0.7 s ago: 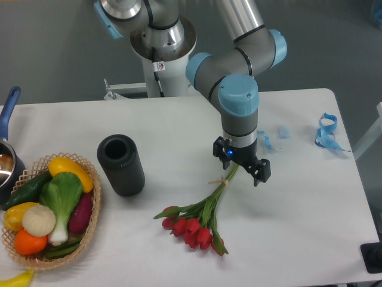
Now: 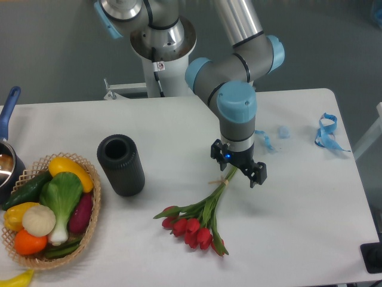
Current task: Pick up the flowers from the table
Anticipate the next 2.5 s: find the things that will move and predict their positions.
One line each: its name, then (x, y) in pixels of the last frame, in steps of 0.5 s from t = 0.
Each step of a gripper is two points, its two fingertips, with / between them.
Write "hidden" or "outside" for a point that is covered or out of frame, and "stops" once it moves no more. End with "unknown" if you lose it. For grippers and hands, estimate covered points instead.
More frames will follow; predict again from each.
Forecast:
red tulip bouquet: (202, 213) (202, 213) (202, 213) (211, 212) (222, 211) (227, 210)
robot gripper: (223, 170)/(252, 187) (213, 178)/(242, 193) (205, 185)/(234, 199) (216, 186)/(237, 196) (229, 187)/(241, 192) (237, 187)/(243, 190)

